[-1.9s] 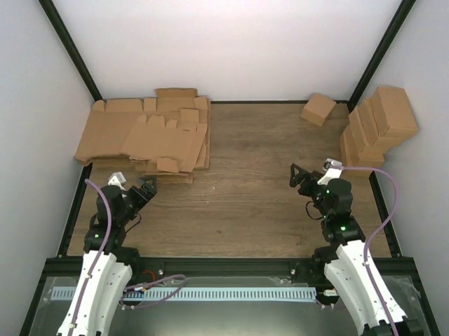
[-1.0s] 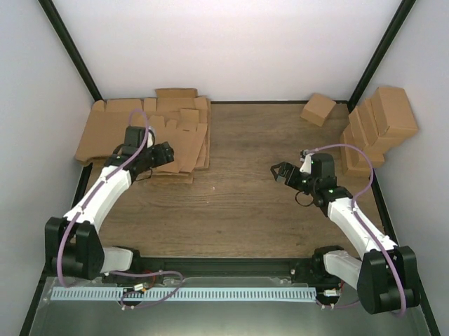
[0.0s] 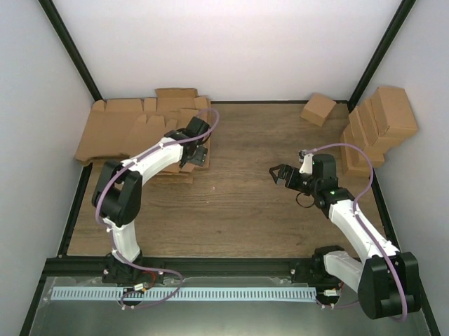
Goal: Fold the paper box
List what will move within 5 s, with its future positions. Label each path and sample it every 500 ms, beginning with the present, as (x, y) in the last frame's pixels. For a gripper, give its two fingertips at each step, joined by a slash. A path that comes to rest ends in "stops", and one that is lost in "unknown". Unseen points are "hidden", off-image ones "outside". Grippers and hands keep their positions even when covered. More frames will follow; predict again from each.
flat brown cardboard box blank: (168, 141) (168, 141) (168, 141) (171, 138) (187, 149) (201, 166) (201, 166) (201, 166) (198, 165) (197, 177) (204, 190)
robot's left gripper: (179, 151)/(198, 157) (188, 152)/(202, 156) (186, 153)/(195, 155) (185, 147)/(185, 147) (210, 162)/(219, 165) (196, 162)/(221, 161) (146, 172)/(164, 159) (154, 168)/(163, 156) (163, 169)/(164, 168) (160, 177)/(160, 176) (169, 195)/(169, 195)
robot's right gripper: (270, 170)/(288, 176) (270, 170)/(288, 176) (270, 170)/(289, 175) (271, 169)/(289, 175) (271, 169)/(290, 175) (273, 165)/(293, 172) (262, 163)/(278, 169) (241, 155)/(259, 154) (218, 153)/(234, 139) (214, 144)/(230, 127) (225, 153)/(242, 138)

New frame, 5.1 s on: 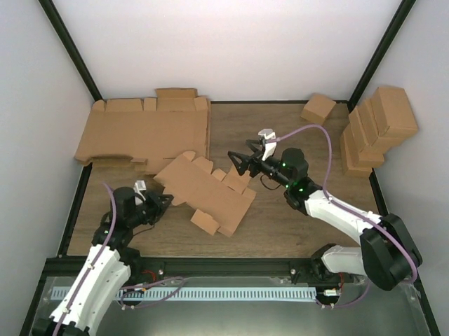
flat brown cardboard box blank: (207, 192) (213, 201) (213, 201) (213, 201) (213, 201) (213, 201) (216, 204) (217, 205) (219, 206) (222, 206) (225, 211)
robot's left gripper: (173, 198)/(173, 197) (169, 206)/(177, 192) (147, 185)/(166, 171) (148, 169)/(171, 162) (146, 171)/(170, 164) (158, 171)/(175, 165) (185, 173)/(194, 171) (176, 172)/(190, 170) (182, 176)/(193, 174) (186, 176)/(194, 174) (189, 185)/(196, 184)
robot's right gripper: (229, 153)/(247, 142) (222, 156)/(237, 142) (214, 151)/(228, 136) (223, 156)/(239, 141) (230, 164)/(247, 154) (233, 176)/(249, 174) (237, 179)/(256, 181) (234, 168)/(253, 168) (246, 192)/(265, 198) (259, 209)/(273, 218) (257, 216)/(265, 222)

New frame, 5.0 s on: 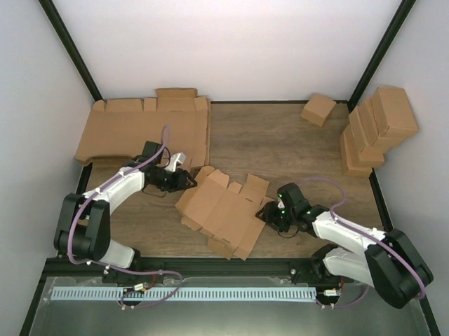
flat brown cardboard box blank: (225, 211) (224, 206) (213, 191) (215, 188) (217, 187) (220, 185) (225, 190) (227, 192) (228, 191) (226, 187) (213, 176)
robot's left gripper: (190, 186)/(197, 184) (189, 185)/(189, 185) (180, 176)/(180, 176) (183, 175)/(183, 175) (184, 173)/(184, 173) (191, 175)/(191, 175) (194, 175)/(194, 175) (195, 174)/(196, 174) (195, 180)/(195, 180) (191, 178)/(196, 180) (177, 149)/(200, 161)
robot's right gripper: (256, 215)/(264, 221) (253, 207)/(264, 210) (250, 187)/(267, 189) (249, 184)/(263, 185) (250, 170)/(265, 169) (252, 156)/(271, 155) (258, 152)/(278, 148) (260, 190)/(277, 192) (257, 193)/(269, 196) (260, 185)/(260, 185) (248, 178)/(248, 178)

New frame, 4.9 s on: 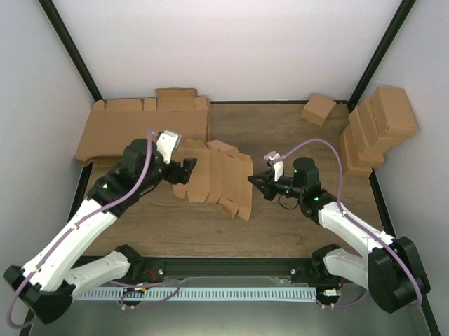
flat brown cardboard box blank: (213, 176) (213, 176) (210, 182) (210, 181) (212, 181) (215, 181) (219, 189) (223, 209) (231, 227) (237, 227) (238, 224)
robot's left gripper: (173, 151)/(197, 161) (182, 154)/(200, 173) (181, 142)/(190, 162) (189, 156)/(191, 163) (188, 151)/(193, 165) (194, 155)/(196, 160) (187, 173)/(203, 187) (169, 163)/(191, 161) (186, 186)/(201, 179) (207, 200)/(220, 196) (208, 189)/(221, 189)
robot's right gripper: (249, 177)/(249, 177) (249, 178)/(249, 178) (249, 180)/(249, 180) (250, 180)/(250, 179) (250, 178)/(250, 178) (253, 170)/(253, 170) (242, 172)/(242, 172) (233, 174)/(233, 174) (222, 195)/(222, 195) (220, 207)/(225, 194) (228, 215)/(242, 207)

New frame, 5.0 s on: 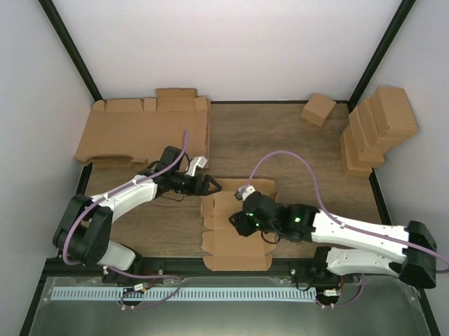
flat brown cardboard box blank: (238, 224) (236, 225) (236, 224) (236, 224) (236, 223) (234, 217) (225, 192) (226, 200) (226, 202) (225, 196) (224, 200)
robot's left gripper: (208, 189)/(221, 188) (201, 182)/(219, 184) (220, 165)/(235, 173) (229, 177)/(239, 184) (231, 184)/(237, 187) (223, 179)/(223, 180) (209, 161)/(209, 162) (208, 175)/(208, 175) (211, 179)/(211, 179) (207, 177)/(219, 187) (203, 180)/(223, 189)
robot's right gripper: (230, 219)/(241, 213) (254, 243)/(254, 243) (257, 246)/(257, 246) (257, 245)/(257, 245) (257, 245)/(257, 245) (255, 229)/(256, 229) (234, 185)/(241, 186) (227, 161)/(235, 170) (219, 166)/(224, 172) (220, 170)/(220, 170) (221, 178)/(221, 178)

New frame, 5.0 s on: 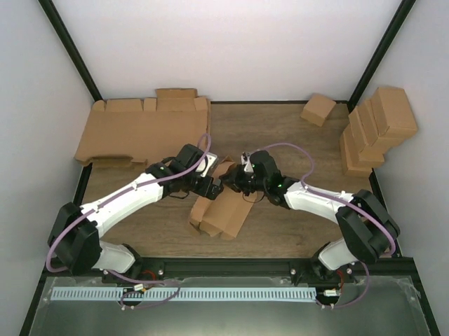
flat brown cardboard box blank: (224, 200) (222, 201) (220, 204) (219, 205) (218, 206) (218, 207) (219, 209) stops
robot's left gripper: (203, 180)/(223, 189) (199, 185)/(215, 191) (198, 187)/(209, 192) (199, 187)/(209, 192) (199, 188)/(209, 193) (199, 188)/(209, 193) (199, 190)/(209, 195) (200, 190)/(210, 195) stops
robot's right gripper: (220, 178)/(220, 178) (215, 179)/(216, 179) (214, 180)/(217, 182) (229, 171)/(232, 172) (235, 173)/(235, 173) (233, 177)/(233, 177) (231, 170)/(231, 170) (231, 179)/(231, 179) (228, 183)/(228, 183) (229, 194)/(229, 194) (234, 187)/(234, 187)

